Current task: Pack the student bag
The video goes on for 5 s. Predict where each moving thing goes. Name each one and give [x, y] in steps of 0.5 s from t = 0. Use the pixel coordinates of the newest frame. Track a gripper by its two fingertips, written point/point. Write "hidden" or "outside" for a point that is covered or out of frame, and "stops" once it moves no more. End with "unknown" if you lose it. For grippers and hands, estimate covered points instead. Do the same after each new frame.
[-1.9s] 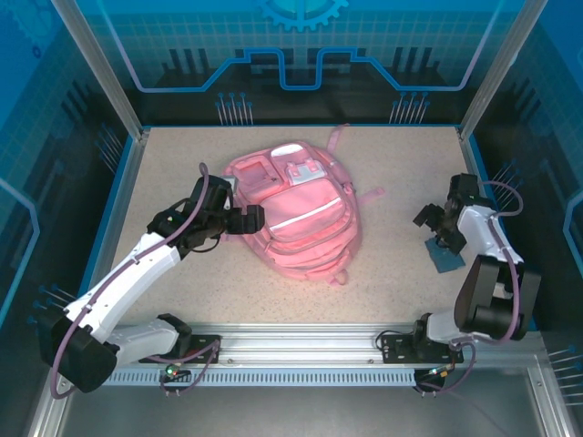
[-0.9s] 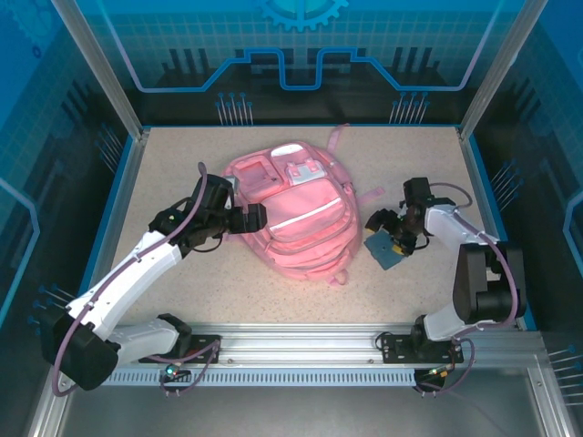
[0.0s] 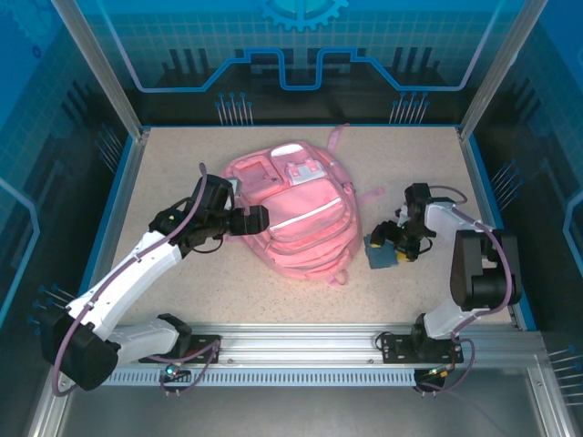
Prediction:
blue wallet: [381, 251] [374, 249] [372, 246] [384, 233] [384, 232] [385, 227] [384, 226] [384, 226] [384, 226] [383, 226] [363, 219]
robot's left gripper: [232, 220]/[263, 218] [235, 220]/[266, 218] [262, 214]/[291, 221] [301, 219]/[316, 235] [303, 222]/[313, 236] [308, 222]/[311, 226] [304, 219]/[309, 226] [300, 213]/[309, 223] [306, 220]/[316, 233] [309, 227]/[312, 232] [310, 213]/[310, 214]
robot's right gripper: [374, 245]/[395, 256] [378, 253]/[391, 259] [380, 256]/[381, 257] [392, 243]/[393, 243] [392, 241]/[393, 242] [393, 237]/[394, 237] [392, 237]/[392, 237] [392, 236]/[393, 236] [391, 236]/[392, 236] [391, 236]/[392, 236] [373, 232]/[374, 232]

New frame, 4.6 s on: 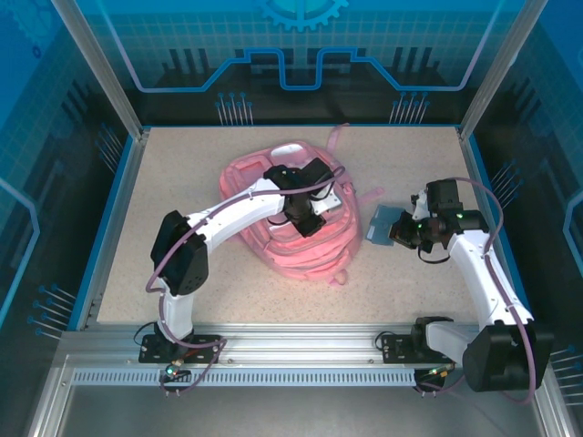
blue wallet: [383, 226] [355, 217] [327, 208] [304, 200] hidden hidden hidden hidden hidden hidden hidden
robot's left gripper: [310, 228]/[312, 230] [308, 203]/[309, 204] [311, 198]/[311, 198] [309, 189]/[309, 189] [280, 190]/[303, 192] [212, 213]/[239, 200] [210, 214]/[237, 200] [214, 215]/[240, 201] [251, 217]/[262, 207] [269, 219]/[273, 214] [271, 215]/[271, 215]
robot's right gripper: [391, 236]/[392, 236] [358, 233]/[358, 233] [325, 215]/[325, 215] [313, 200]/[322, 209] [329, 233]/[347, 239] [274, 249]/[286, 249] [274, 239]/[282, 240] [281, 242]/[281, 242] [284, 241]/[284, 241] [284, 240]/[284, 240] [324, 233]/[324, 233]

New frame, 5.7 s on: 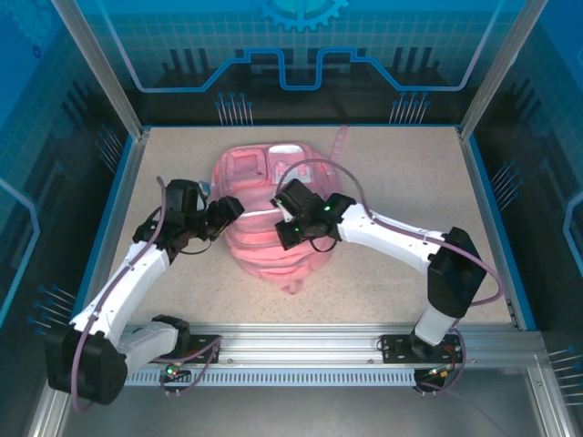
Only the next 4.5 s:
robot's left gripper: [229, 222]/[242, 209] [233, 231]/[240, 220] [237, 228]/[237, 227] [239, 228]/[239, 228] [222, 217]/[245, 202] [161, 215]/[193, 200] [160, 230]/[191, 219] [176, 212]/[207, 207] [181, 206]/[212, 202] [181, 204]/[212, 200]
robot's right gripper: [284, 235]/[285, 234] [267, 240]/[267, 240] [296, 239]/[296, 239] [315, 215]/[315, 215] [328, 199]/[358, 191] [401, 197]/[438, 200] [396, 217]/[430, 219] [386, 204]/[419, 204] [381, 206]/[412, 204] [381, 205]/[412, 203]

